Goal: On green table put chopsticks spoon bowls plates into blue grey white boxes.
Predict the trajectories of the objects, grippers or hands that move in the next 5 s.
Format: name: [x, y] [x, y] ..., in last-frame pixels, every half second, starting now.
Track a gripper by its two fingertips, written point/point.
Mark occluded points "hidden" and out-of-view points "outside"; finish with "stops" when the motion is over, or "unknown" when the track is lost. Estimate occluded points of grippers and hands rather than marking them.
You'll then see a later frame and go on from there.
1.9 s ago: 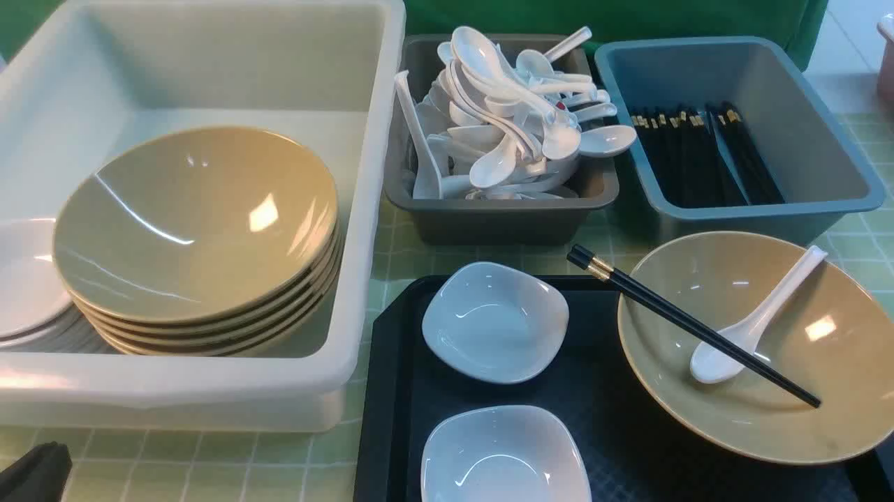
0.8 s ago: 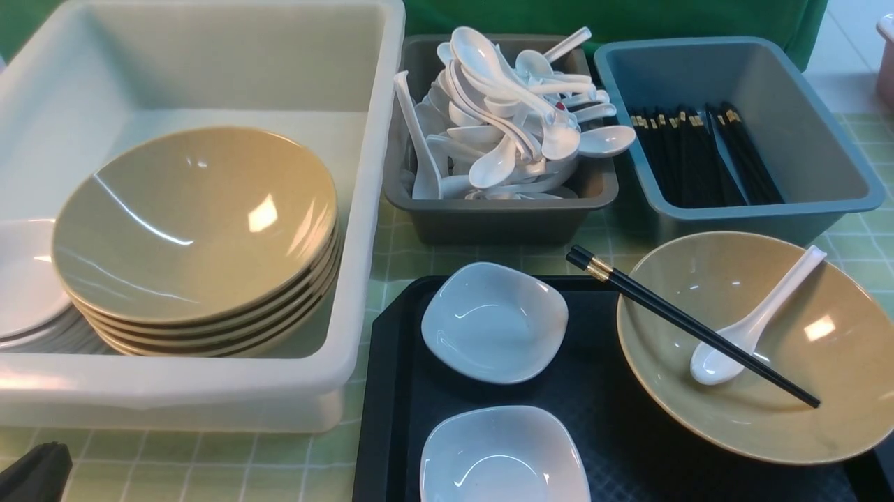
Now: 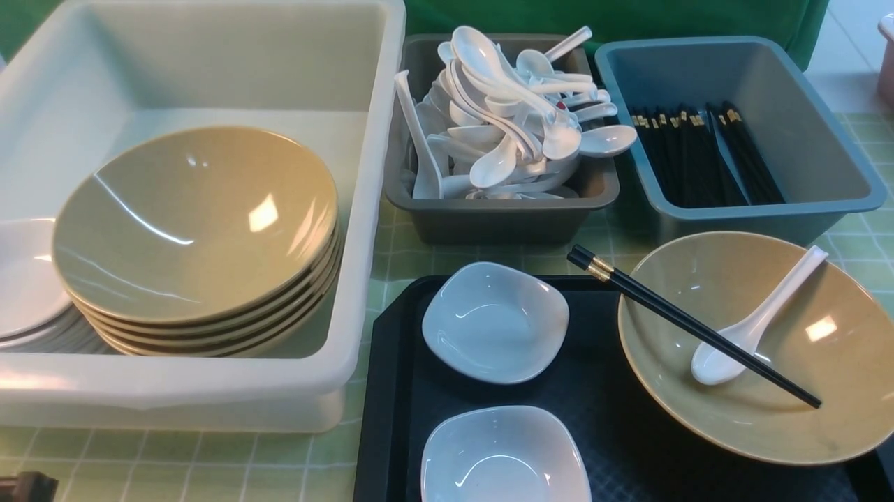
black chopsticks with gold bands: [694, 326] [694, 326] [694, 326] [694, 326] [694, 326] [694, 326] [694, 326] [694, 326] [694, 326] [694, 326] [720, 222]
robot's left gripper: outside outside outside outside [206, 282]/[206, 282] [217, 290]/[217, 290] [242, 263]/[242, 263] [242, 262]/[243, 262] [245, 270]/[245, 270] stops
robot's right gripper: outside outside outside outside [843, 257]/[888, 257] [822, 258]/[869, 264] [810, 253]/[858, 266] [751, 240]/[804, 273] [719, 293]/[772, 279] [684, 323]/[712, 293] [692, 295]/[700, 287]

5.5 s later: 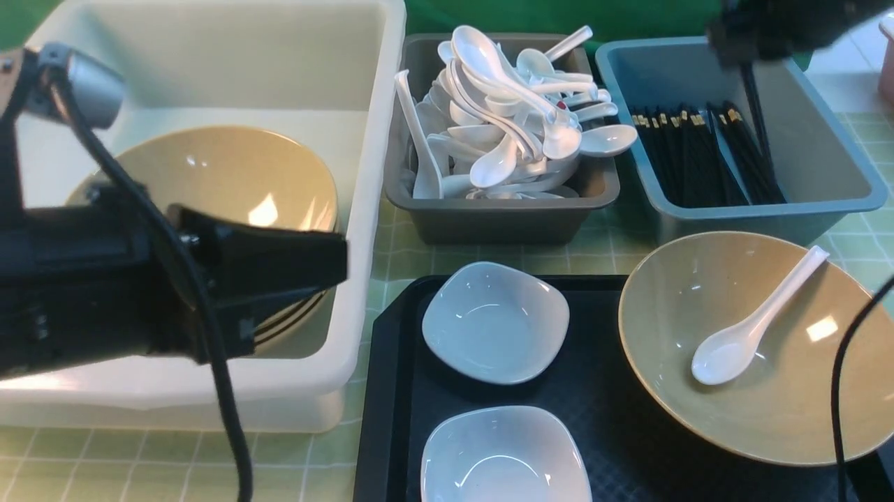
black chopsticks with gold bands: [751, 92] [690, 95] [691, 159] stops
white soup spoon: [754, 322] [754, 322] [754, 322] [754, 322] [747, 318] [744, 249] [682, 125] [490, 53] [482, 98] [521, 155] [521, 155]
robot's left gripper: [340, 256]/[340, 256] [375, 241]/[375, 241] [380, 249]/[380, 249] [377, 295]/[377, 296] [389, 368]/[390, 368] [392, 370]/[392, 370] [399, 339]/[399, 339] [400, 255]/[401, 255] [399, 278]/[399, 279] [395, 314]/[395, 314] [491, 343]/[492, 344]
robot's right gripper: [732, 29]/[746, 27] [689, 83]/[700, 84] [719, 53]/[761, 57] [736, 216]/[790, 226] [712, 296]/[753, 321] [731, 285]/[743, 289] [687, 54]/[699, 54] [497, 33]/[505, 34] [481, 29]/[510, 28] outside [874, 207]/[877, 205]

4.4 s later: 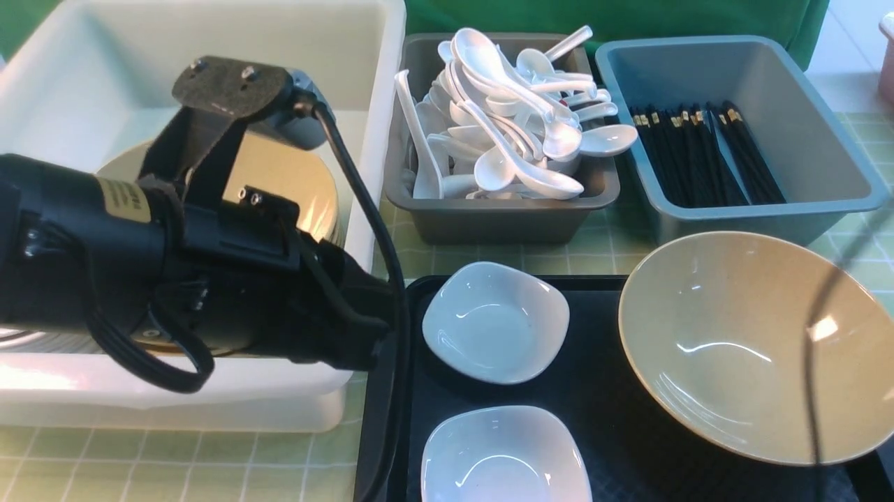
large tan bowl: [764, 347] [764, 347] [764, 347] [764, 347] [771, 368] [589, 305] [360, 220] [178, 158] [182, 192] [184, 210] [184, 212]
robot's left gripper: [395, 307]/[395, 307] [459, 333]/[459, 334] [595, 307]/[633, 309] [615, 311]/[656, 310] [641, 314]/[644, 314] [447, 123]/[449, 123] [55, 154]/[57, 151] [51, 192]/[52, 189] [60, 224]/[63, 220] [34, 232]/[69, 184] [144, 191]/[207, 165]
robot's right gripper: outside [847, 147]/[854, 142] outside outside outside outside [683, 170]/[685, 163] [675, 176]/[678, 167] [675, 176]/[678, 166] [674, 183]/[679, 169] [698, 200]/[710, 192]

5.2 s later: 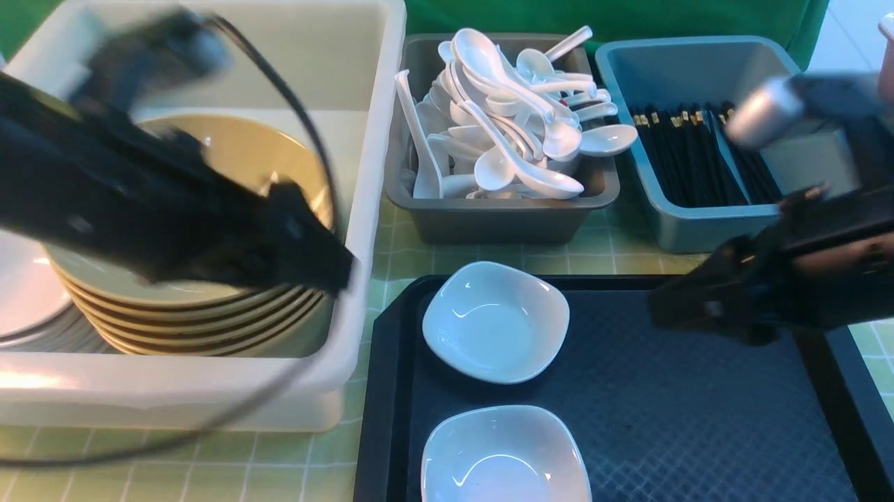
small white dish: [494, 322] [493, 321] [490, 319] [530, 307] [570, 294] [672, 418] [684, 434] [690, 438] [690, 438] [709, 431] [518, 234]
robot's left gripper: [272, 267]/[337, 272] [346, 303]/[411, 323] [349, 296]/[415, 315] [350, 295]/[415, 313] [350, 295]/[415, 314] [352, 295]/[418, 313] [378, 300]/[443, 310] [443, 292]/[503, 306] [616, 338]/[675, 363] [665, 397]/[676, 401] [603, 182]/[604, 182]
robot's right gripper: [661, 272]/[683, 268] [588, 296]/[623, 305] [567, 275]/[600, 287] [553, 303]/[568, 307] [611, 255]/[616, 256] [745, 378]/[750, 379] [748, 408]/[774, 413] [761, 382]/[819, 372] outside outside [873, 375]/outside

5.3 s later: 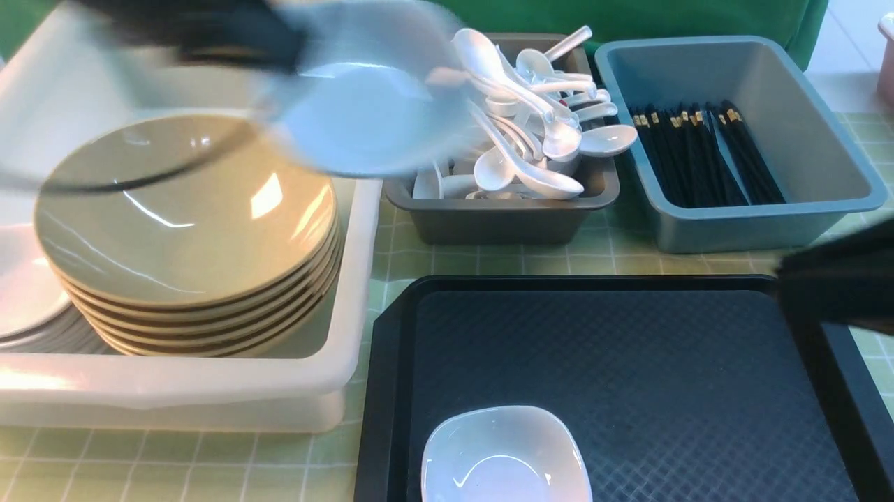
small white dish: [372, 88] [152, 150] [60, 227] [5, 273] stops
small white dish: [506, 471] [506, 471] [506, 471] [506, 471] [506, 471] [506, 471] [506, 471] [506, 471] [538, 471] [314, 280] [90, 88]
robot's left gripper: [289, 62]/[291, 62] outside outside outside outside [347, 266]/[399, 303] [511, 372]/[527, 420] [490, 401]/[497, 442] [518, 431]/[519, 433] [457, 164]/[458, 164] [7, 65]/[8, 63]
robot's right gripper: [796, 236]/[799, 231] [584, 292]/[585, 288] [580, 298]/[581, 293] [578, 290]/[580, 283] [627, 292]/[630, 285] [836, 310]/[839, 303] outside outside outside [877, 328]/[879, 324] [723, 252]/[724, 248]

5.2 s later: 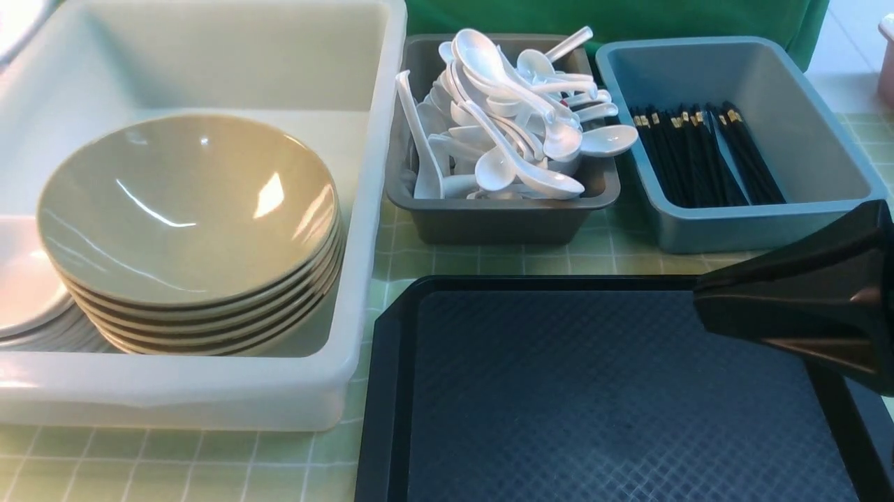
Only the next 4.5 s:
small white dish: [0, 11] [0, 192] [1, 264] [3, 259] [3, 259] [3, 259] [3, 260] [4, 264] stops
robot's left gripper: outside outside outside outside outside outside outside outside [28, 102]/[28, 102] [55, 259]/[55, 259]
robot's right gripper: [712, 253]/[714, 249] [712, 253]/[714, 248] [711, 257]/[714, 250] [723, 253]/[727, 246] [797, 295]/[802, 288] [825, 313]/[831, 304] [824, 309]/[829, 299] [820, 286]/[826, 274] [812, 239]/[821, 227] outside

